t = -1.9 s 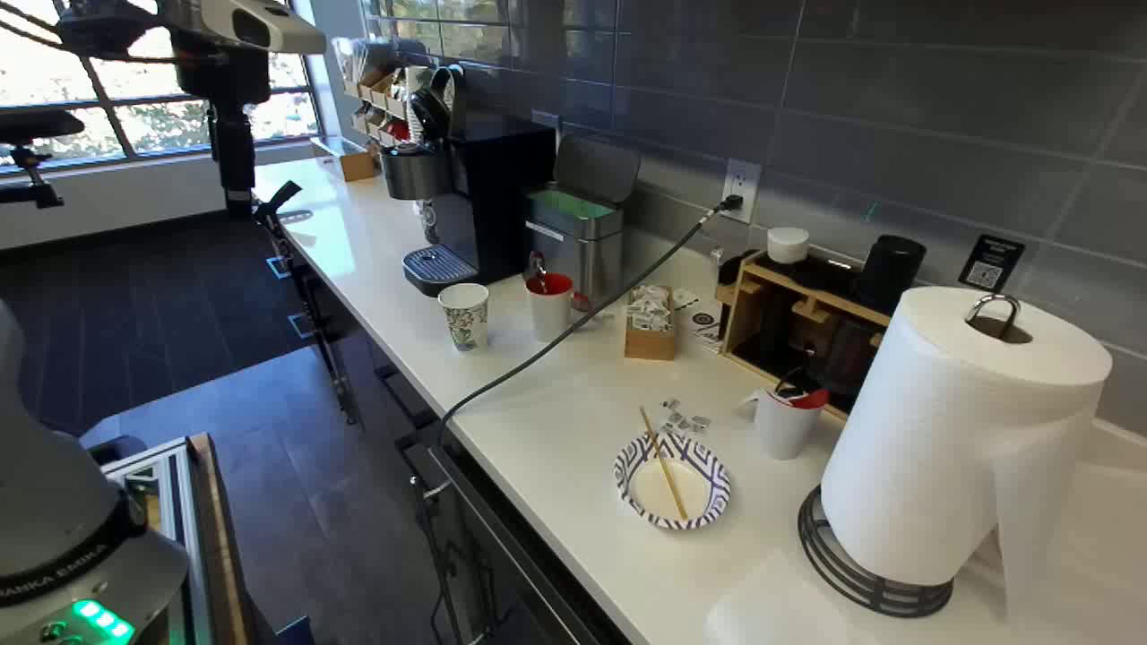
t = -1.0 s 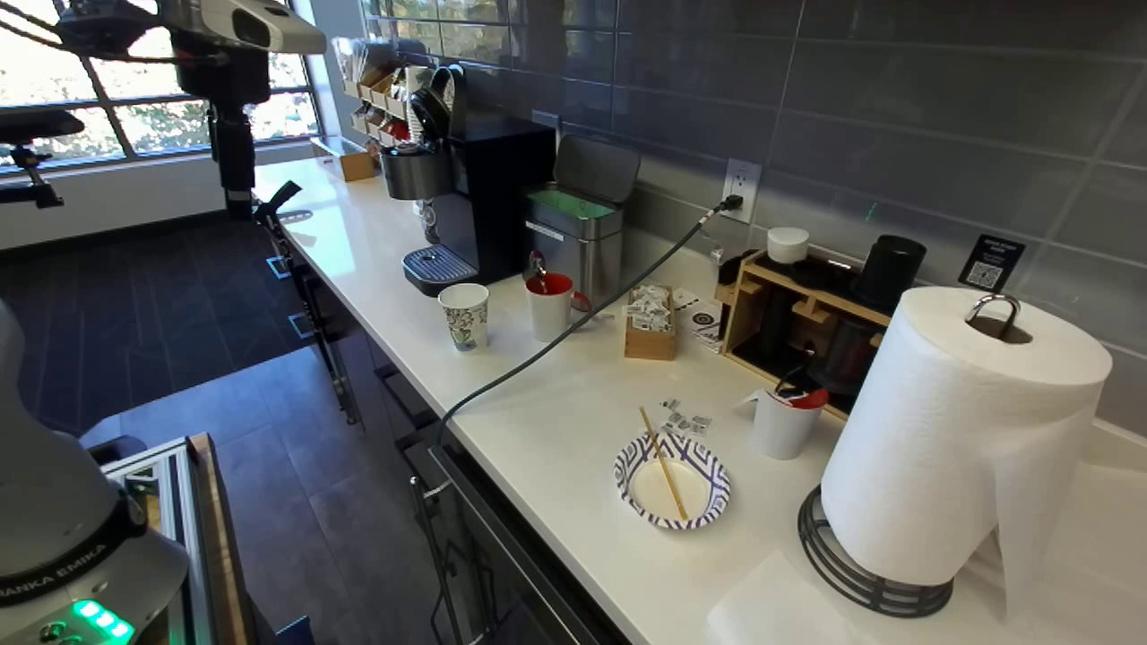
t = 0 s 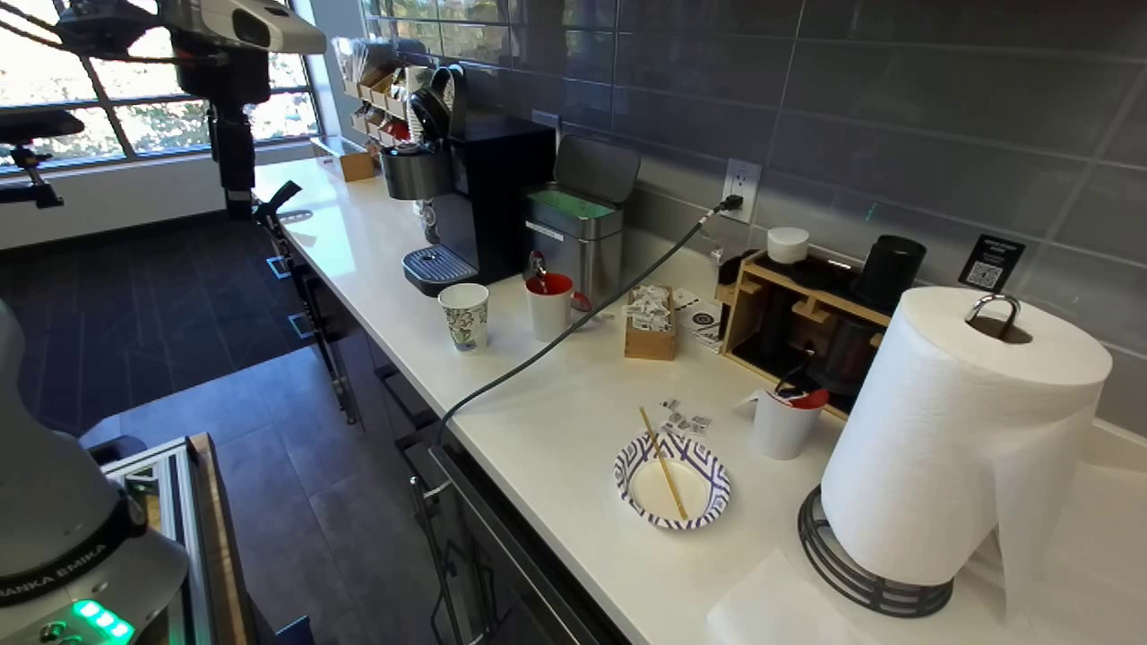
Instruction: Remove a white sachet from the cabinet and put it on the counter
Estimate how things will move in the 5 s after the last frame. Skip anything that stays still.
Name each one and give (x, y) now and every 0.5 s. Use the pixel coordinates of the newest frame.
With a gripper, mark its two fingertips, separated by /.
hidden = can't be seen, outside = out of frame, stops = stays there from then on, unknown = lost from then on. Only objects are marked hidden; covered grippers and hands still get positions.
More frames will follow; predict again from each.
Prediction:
gripper: (244, 221)/(236, 191) (244, 221)/(236, 191) (244, 221)/(236, 191) (244, 221)/(236, 191) (256, 211)/(251, 182) (291, 101)/(294, 74) (318, 123)/(327, 92) (345, 182)/(374, 145) (346, 58)/(367, 19) outside outside

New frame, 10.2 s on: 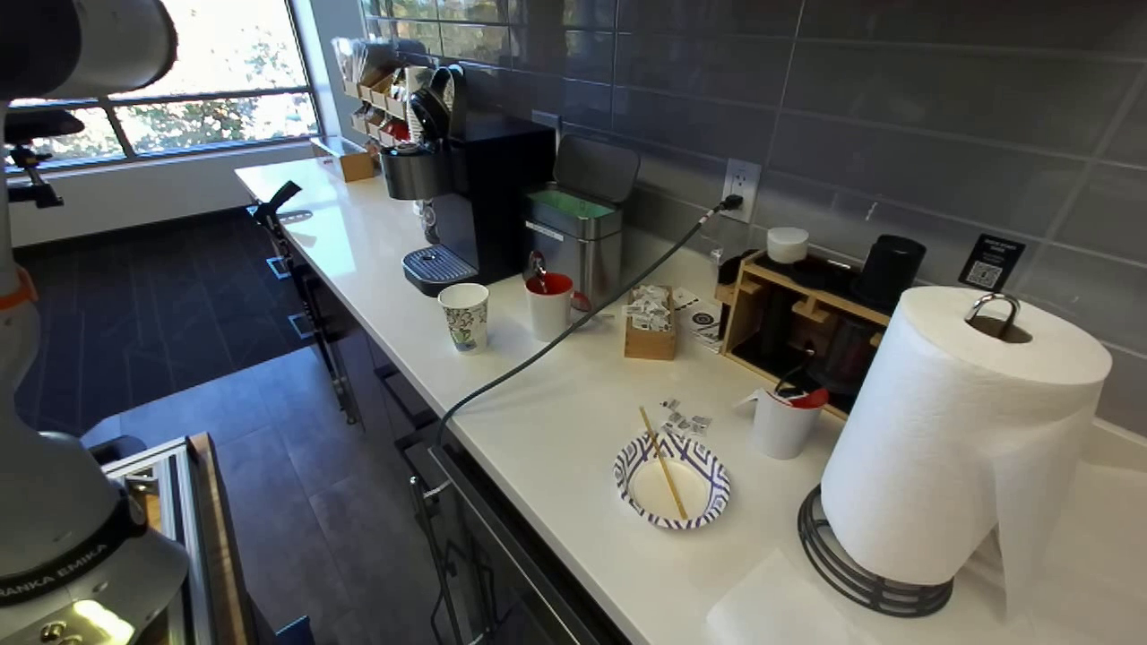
white translucent sachet: hidden hidden hidden hidden hidden (532, 11) (482, 138) (479, 160) (509, 212) (541, 292) (556, 328)
gripper: outside outside outside outside outside outside (507, 145)/(505, 140) (492, 156)/(491, 152) (540, 217)/(538, 212) (557, 301)/(556, 297) (573, 335)/(572, 331)

